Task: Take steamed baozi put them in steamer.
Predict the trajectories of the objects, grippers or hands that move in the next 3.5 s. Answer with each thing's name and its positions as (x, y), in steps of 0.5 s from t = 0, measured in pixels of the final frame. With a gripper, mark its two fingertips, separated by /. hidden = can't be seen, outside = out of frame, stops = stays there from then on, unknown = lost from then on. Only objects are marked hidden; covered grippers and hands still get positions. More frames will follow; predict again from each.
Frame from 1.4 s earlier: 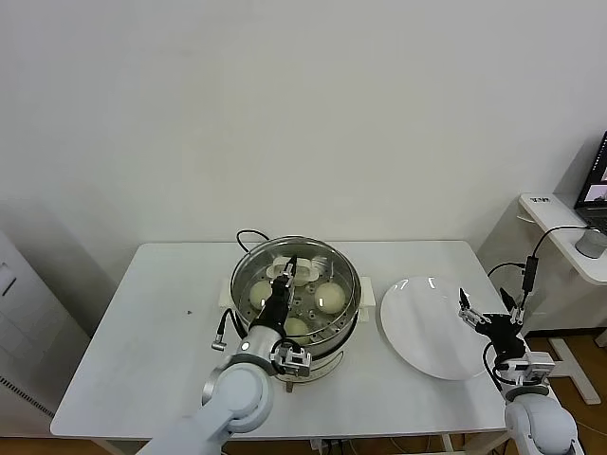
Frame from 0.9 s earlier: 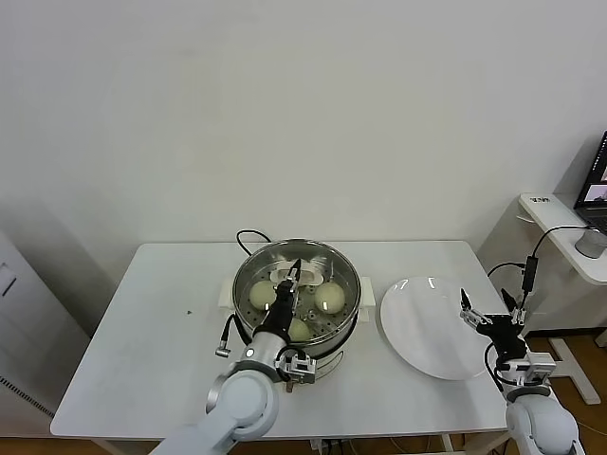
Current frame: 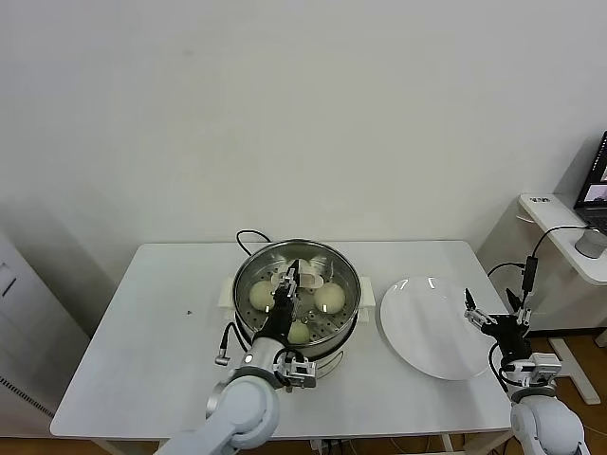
robot's left gripper: (311, 249)/(312, 257) (299, 240)/(316, 272) (212, 206)/(253, 225) (156, 245)/(194, 249) (151, 261)/(188, 262) (146, 266)/(182, 265) stops
robot's right gripper: (520, 280)/(480, 278) (518, 273)/(478, 272) (503, 273)/(466, 270) (498, 275)/(462, 271) (504, 275)/(466, 272) (501, 276)/(464, 273) (499, 278)/(462, 275) (499, 282)/(462, 279)

